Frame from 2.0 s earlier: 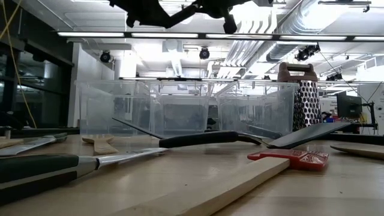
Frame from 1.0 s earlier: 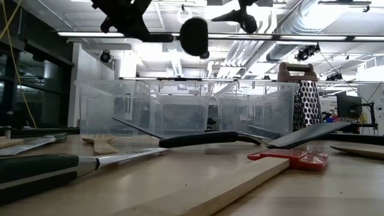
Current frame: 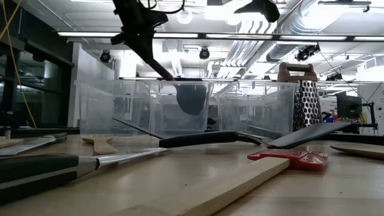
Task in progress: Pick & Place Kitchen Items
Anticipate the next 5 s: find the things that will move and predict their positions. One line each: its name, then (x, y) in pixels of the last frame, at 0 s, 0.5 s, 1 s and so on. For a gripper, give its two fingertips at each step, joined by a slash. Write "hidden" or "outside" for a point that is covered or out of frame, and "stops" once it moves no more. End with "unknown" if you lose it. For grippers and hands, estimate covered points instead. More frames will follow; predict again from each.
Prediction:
black serving spoon: (181, 88) (181, 94) (181, 100) (180, 103) (176, 106) stops
robot's left gripper: (149, 62)/(151, 61) (147, 63)/(149, 62) (150, 69)/(152, 68) (154, 73)/(157, 73) (153, 74)/(159, 72) (162, 59)/(165, 56) (165, 51)/(167, 48) (172, 54)/(174, 49) (173, 63)/(173, 59) (182, 96)/(180, 87) (181, 119)/(177, 118)
robot's right gripper: outside/(234, 13) outside/(234, 14) outside/(234, 14) (227, 0)/(235, 16) outside/(235, 16) (231, 9)/(239, 23) (260, 18)/(265, 29) (288, 23)/(291, 36) (312, 21)/(310, 39) (338, 35)/(333, 52) (343, 41)/(337, 56)

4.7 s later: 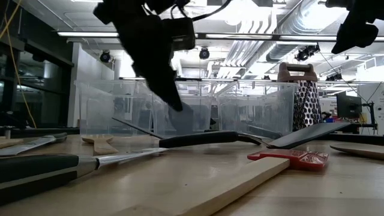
black-handled spatula: (257, 137) (257, 137) (257, 137) (263, 137) (260, 135) (249, 112) (231, 62) (217, 25) (209, 32) (203, 47) (199, 54)
robot's left gripper: (181, 110)/(179, 104) (182, 123)/(177, 126) (176, 140)/(172, 147) (172, 144)/(170, 147) (168, 142)/(168, 144) (175, 107)/(175, 108) (170, 42)/(171, 41) (167, 12)/(169, 13) (166, 26)/(168, 27) (161, 37)/(163, 39) (160, 36)/(160, 39)
robot's right gripper: (340, 37)/(335, 54) (344, 41)/(337, 56) (342, 42)/(335, 56) (340, 42)/(334, 56) (339, 42)/(333, 56) (339, 41)/(333, 56) (339, 41)/(333, 56) (336, 42)/(331, 56) (333, 43)/(329, 56) (331, 43)/(328, 56) (330, 43)/(327, 55)

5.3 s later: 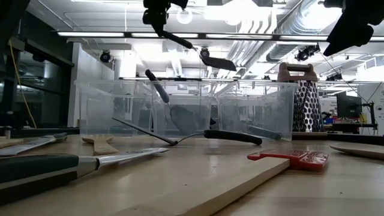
black-handled spatula: (199, 52) (193, 59) (186, 57) (180, 58) (180, 71) (179, 83) (179, 95) (178, 107) stops
robot's left gripper: (159, 32)/(159, 35) (157, 32)/(155, 35) (155, 25)/(152, 28) (151, 24)/(148, 27) (148, 38)/(145, 41) (147, 50)/(145, 52) (147, 59)/(146, 60) (146, 57)/(147, 62) (146, 44)/(151, 42) (145, 47)/(149, 44) (105, 77)/(120, 79)
robot's right gripper: (328, 43)/(326, 55) (324, 44)/(323, 55) (323, 44)/(322, 55) (320, 44)/(320, 54) (318, 45)/(318, 53) (318, 45)/(318, 53) (318, 45)/(318, 53) (318, 45)/(318, 53) (317, 44)/(317, 52) (321, 43)/(320, 53) (321, 43)/(320, 53)

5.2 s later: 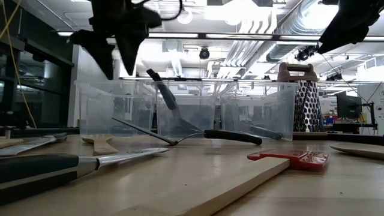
black-handled spatula: (188, 134) (188, 134) (188, 134) (188, 134) (191, 133) (194, 133) (195, 109) (196, 83) (199, 57) (192, 52) (186, 47)
robot's left gripper: (112, 78)/(130, 75) (111, 101)/(132, 88) (108, 123)/(130, 111) (121, 131)/(142, 118) (129, 126)/(135, 122) (135, 121)/(136, 121) (140, 89)/(140, 89) (141, 55)/(141, 55) (139, 32)/(139, 32) (146, 4)/(146, 4) (146, 8)/(146, 8)

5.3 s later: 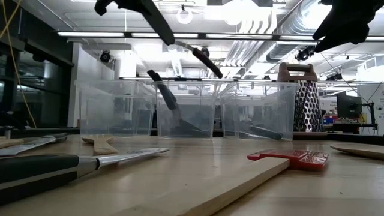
black serving spoon: (177, 110) (177, 110) (177, 110) (177, 110) (177, 110) (178, 110) (185, 110) (185, 110) (183, 110) stops
black-handled spatula: (178, 108) (178, 108) (178, 108) (178, 108) (179, 108) (179, 108) (186, 108) (186, 108) (184, 108) stops
black-handled spatula: (182, 44) (183, 61) (184, 77) (185, 92) (187, 96) (189, 101) (192, 104) (191, 105) (189, 106) stops
clear plastic bin: (185, 109) (185, 109) (185, 109) (186, 109) (186, 109) (187, 109) (195, 110) (195, 109) (192, 108) (189, 107) (188, 107)
robot's left gripper: (152, 14)/(152, 14) (152, 25)/(152, 25) (161, 42)/(161, 42) (170, 54)/(170, 54) (168, 60)/(168, 60) (172, 67)/(172, 67) (171, 82)/(172, 82) (169, 84)/(170, 84) (162, 74)/(169, 71) (157, 57)/(166, 53) (152, 45)/(159, 39)

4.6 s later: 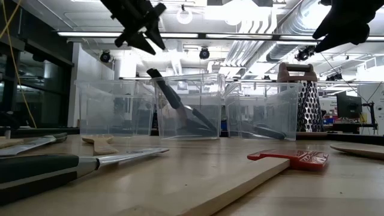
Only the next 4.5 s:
robot's left gripper: (155, 53)/(164, 49) (152, 45)/(159, 38) (118, 60)/(128, 53) (76, 62)/(92, 59) (53, 93)/(73, 93) (49, 123)/(70, 123) (50, 130)/(71, 129) (50, 134)/(71, 133) (46, 140)/(60, 140) (50, 139)/(59, 139)
robot's right gripper: (314, 39)/(317, 51) (321, 38)/(325, 53) (319, 39)/(325, 55) (317, 44)/(324, 59) stops

